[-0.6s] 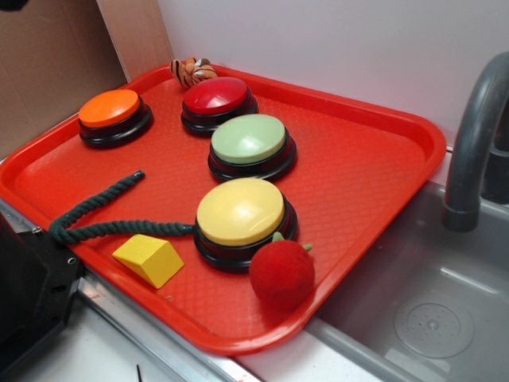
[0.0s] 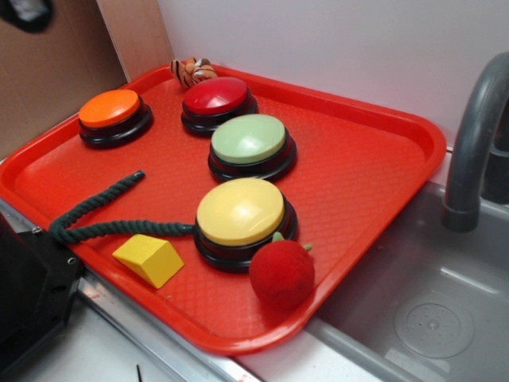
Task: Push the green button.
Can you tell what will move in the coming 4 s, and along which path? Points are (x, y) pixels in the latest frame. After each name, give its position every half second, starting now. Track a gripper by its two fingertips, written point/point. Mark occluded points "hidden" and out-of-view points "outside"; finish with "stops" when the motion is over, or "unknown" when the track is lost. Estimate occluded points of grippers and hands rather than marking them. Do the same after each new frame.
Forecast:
robot's right gripper: (33, 14)/(68, 30) (202, 77)/(235, 98) (227, 114)/(263, 137) (229, 119)/(263, 146) (222, 99)/(256, 125) (227, 118)/(259, 143) (232, 126)/(264, 152) (219, 109)/(251, 136) (214, 89)/(246, 115)

